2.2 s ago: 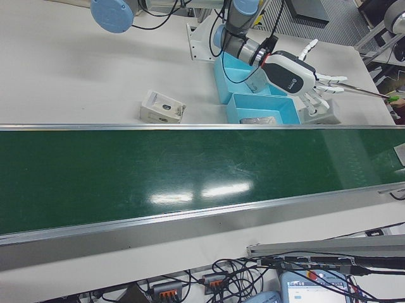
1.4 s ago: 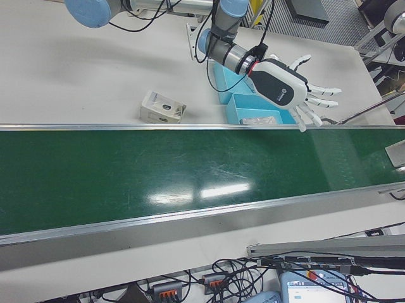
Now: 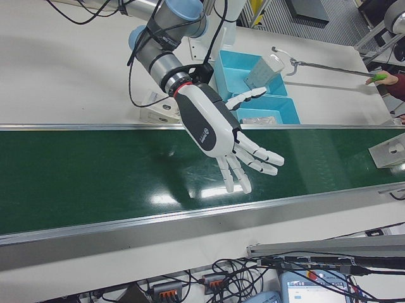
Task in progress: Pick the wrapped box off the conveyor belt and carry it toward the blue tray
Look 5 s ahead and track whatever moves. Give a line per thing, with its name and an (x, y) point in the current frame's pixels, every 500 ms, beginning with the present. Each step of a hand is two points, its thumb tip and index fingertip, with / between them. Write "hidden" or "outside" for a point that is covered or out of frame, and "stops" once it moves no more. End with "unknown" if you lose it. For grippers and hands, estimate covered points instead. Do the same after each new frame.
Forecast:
large wrapped white box: (394, 150) (390, 150) (385, 150) (380, 150) (375, 150) (369, 150) (362, 150) (355, 151) (348, 151) (340, 152) (332, 152)
small white carton: (265, 71) (321, 90) (378, 110) (384, 115) (387, 120) stops
small wrapped white box: (258, 122) (258, 122) (258, 122) (258, 122) (268, 118) (329, 95) (360, 88) (368, 95) (375, 102) (379, 105) (379, 105)
white printed box: (163, 109) (163, 109) (163, 109) (163, 109) (163, 109) (163, 109) (163, 109) (163, 109) (163, 109) (167, 105) (200, 100)
reacher tool with green handle: (329, 67) (356, 67) (382, 66) (357, 88) (341, 102) (373, 81) (367, 76) (330, 82) (293, 89) (270, 91) (280, 89)
white five-fingered robot hand: (266, 90)/(283, 162) (255, 86)/(271, 156) (244, 82)/(258, 151) (245, 75)/(259, 147) (245, 69)/(260, 144) (243, 69)/(258, 143) (244, 71)/(259, 143) (248, 74)/(262, 144) (251, 77)/(265, 146) (253, 78)/(267, 147) (254, 80)/(267, 151)
human hand: (375, 75)/(366, 83) outside outside outside (391, 89)/(384, 98) outside outside outside (358, 80)/(350, 98) (353, 83)/(347, 100) (348, 86)/(342, 101)

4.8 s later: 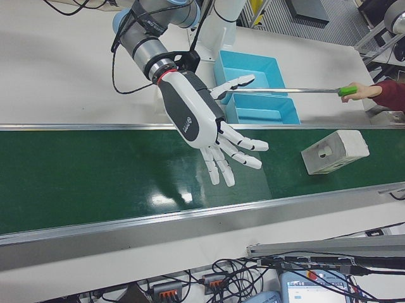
large wrapped white box: (335, 152) (326, 152) (317, 153) (308, 153) (299, 154) (290, 154) (281, 154) (272, 154) (263, 153) (256, 151) (269, 125)
white printed box: (172, 101) (258, 99) (345, 97) (384, 97) (389, 99) (393, 101) (391, 102) stops
reacher tool with green handle: (263, 91) (316, 85) (370, 79) (380, 77) (358, 77) (337, 76) stops
white five-fingered robot hand: (254, 77)/(268, 147) (252, 85)/(264, 158) (250, 93)/(260, 169) (250, 99)/(260, 172) (252, 102)/(263, 169) (254, 105)/(266, 166) (258, 110)/(271, 169) (262, 115)/(276, 173) (262, 116)/(276, 173) (261, 121)/(272, 167) (275, 99)/(284, 141)

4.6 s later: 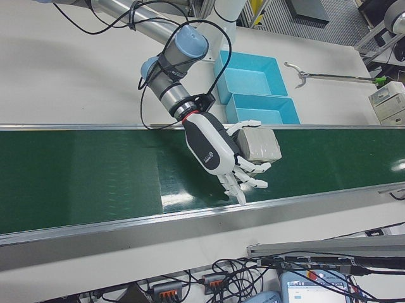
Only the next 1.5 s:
large wrapped white box: (255, 150) (274, 116) (293, 81) (309, 53)
white five-fingered robot hand: (261, 123)/(271, 165) (280, 90)/(289, 132) (299, 58)/(307, 99) (315, 31)/(321, 71)

